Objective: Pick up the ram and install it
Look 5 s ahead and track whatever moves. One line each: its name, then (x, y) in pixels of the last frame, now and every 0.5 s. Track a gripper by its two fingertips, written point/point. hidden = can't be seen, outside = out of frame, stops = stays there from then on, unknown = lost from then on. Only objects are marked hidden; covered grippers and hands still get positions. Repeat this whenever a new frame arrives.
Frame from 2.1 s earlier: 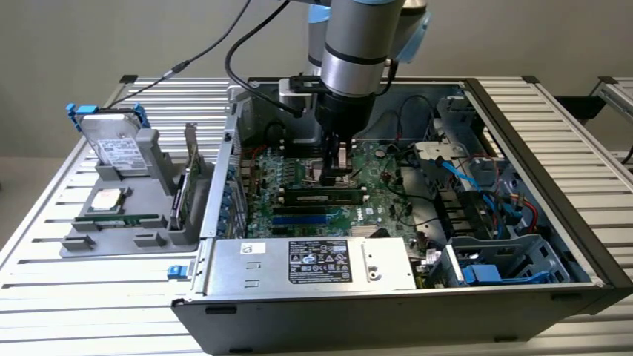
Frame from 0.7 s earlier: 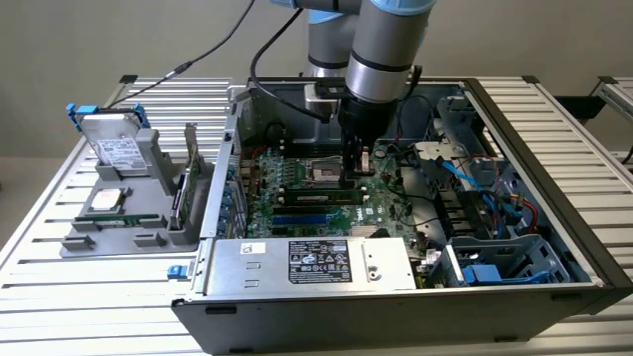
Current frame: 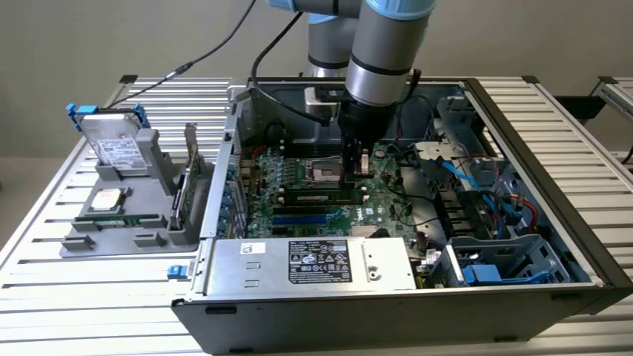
gripper: (345, 186)/(345, 187) (345, 188)/(345, 188) (345, 189)/(345, 190) (345, 192)/(345, 192) (345, 192)/(345, 192) (345, 189)/(345, 189) (342, 186)/(342, 186) (336, 186)/(336, 186) (330, 186)/(330, 186) (324, 186)/(324, 186) (317, 186)/(317, 186)

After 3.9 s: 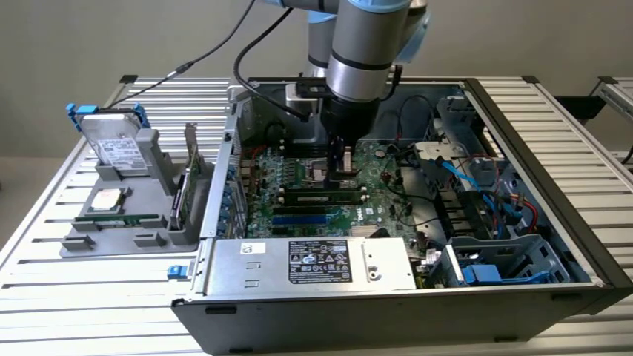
gripper: (331, 186)/(331, 186) (325, 186)/(325, 186) (318, 186)/(318, 186) (315, 186)/(315, 187) (315, 189)/(315, 189) (315, 191)/(315, 191) (314, 192)/(314, 193) (314, 194)/(314, 194) (314, 194)/(314, 194) (314, 191)/(314, 191) (315, 186)/(315, 186)

